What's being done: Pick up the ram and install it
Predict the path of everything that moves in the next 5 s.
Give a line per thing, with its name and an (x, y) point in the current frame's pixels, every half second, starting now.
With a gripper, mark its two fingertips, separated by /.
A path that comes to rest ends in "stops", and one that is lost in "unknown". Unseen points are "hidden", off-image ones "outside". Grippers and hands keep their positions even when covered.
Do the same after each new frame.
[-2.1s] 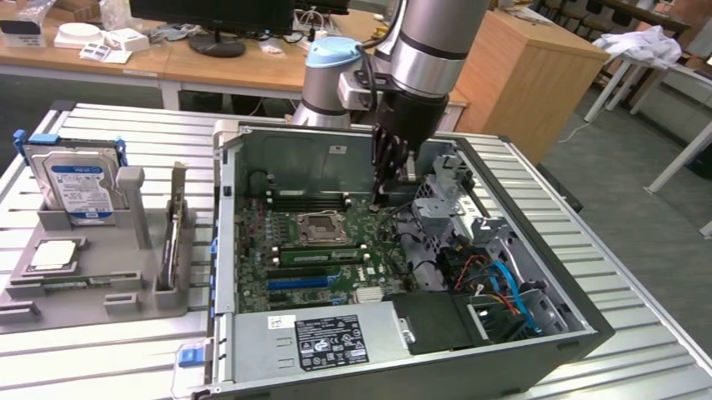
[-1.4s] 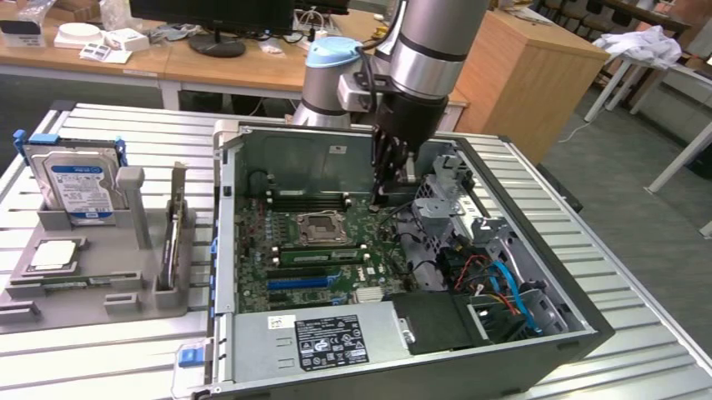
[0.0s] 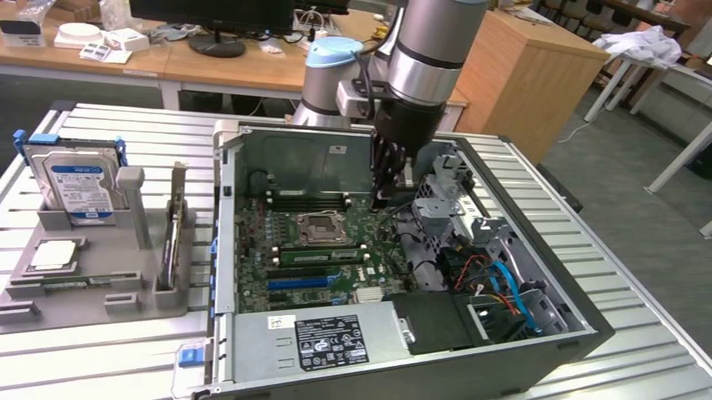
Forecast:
gripper: (376, 206)/(376, 207) (375, 208)/(375, 208) (375, 209)/(375, 210) (374, 211)/(374, 211) (374, 212)/(374, 212) (373, 213)/(373, 214) (373, 215)/(373, 215) stops

